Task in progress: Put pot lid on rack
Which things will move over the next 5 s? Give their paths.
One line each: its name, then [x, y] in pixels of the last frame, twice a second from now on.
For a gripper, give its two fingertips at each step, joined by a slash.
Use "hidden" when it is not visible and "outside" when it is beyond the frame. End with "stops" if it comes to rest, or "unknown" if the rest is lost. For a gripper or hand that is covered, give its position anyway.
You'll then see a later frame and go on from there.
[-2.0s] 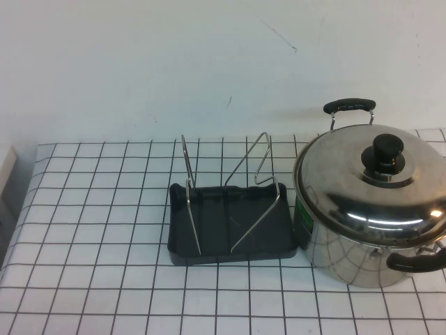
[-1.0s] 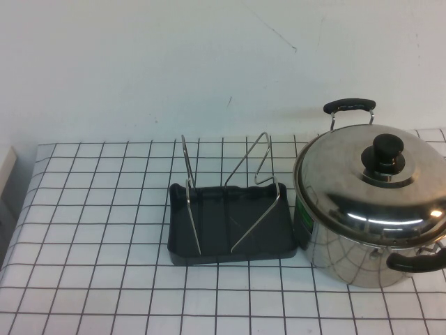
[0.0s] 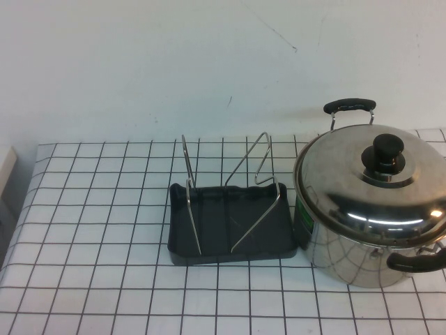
steel pot lid with black knob: [376, 184] [376, 184] [376, 184] [376, 184] [376, 184] [381, 178] [402, 150] [423, 123] [431, 114] [419, 135] [401, 138]
robot's left gripper: outside outside outside outside outside outside outside outside outside [30, 327]/[30, 327] [82, 236]/[84, 234]
robot's right gripper: outside outside outside outside [373, 145]/[425, 129] [351, 149]/[392, 138] [368, 128]/[392, 123] outside outside outside [429, 50]/outside

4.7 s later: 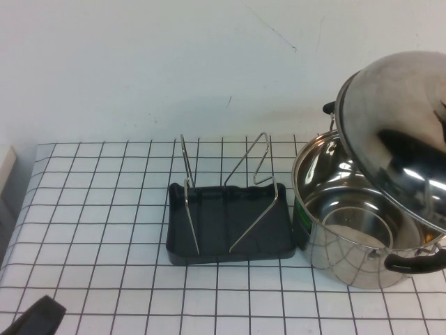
steel pot lid with black knob: [414, 144] [393, 134] [372, 123] [350, 103] [334, 83] [310, 80] [275, 85] [262, 115] [250, 140] [246, 152] [243, 163]
robot's left gripper: [35, 305]/[35, 305] [113, 178]/[116, 165] [240, 88]/[257, 68] [326, 40]/[358, 16] [351, 9]/outside [343, 9]/[355, 4] [294, 51]/[307, 51] [312, 110]/[328, 112] [291, 101]/[305, 99] [302, 81]/[316, 78] [276, 131]/[315, 124]
robot's right gripper: outside [414, 43]/[435, 38] [396, 43]/[413, 39] [384, 52]/[401, 45] [379, 58]/[400, 47] [367, 68]/[406, 39] [435, 29]/outside outside outside outside [444, 106]/outside

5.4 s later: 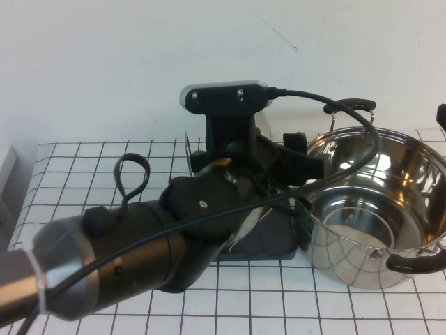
robot's left gripper: [263, 124]/[303, 117] [232, 89]/[276, 84] [154, 58]/[157, 58] [43, 179]/[43, 179] [27, 244]/[27, 244] [54, 255]/[54, 255] [103, 312]/[103, 312] [94, 294]/[94, 294] stops
robot's right gripper: [444, 108]/outside [444, 111]/outside outside outside outside outside outside outside outside outside outside

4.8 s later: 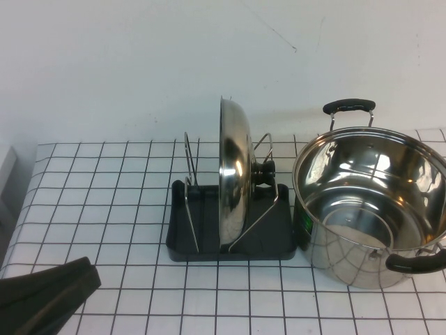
robot's left gripper: [95, 294]/[95, 295] [95, 294]/[95, 295] [95, 294]/[95, 294] [94, 294]/[95, 294] [120, 328]/[120, 329] outside [143, 259]/[143, 260] [83, 235]/[84, 235] outside outside outside

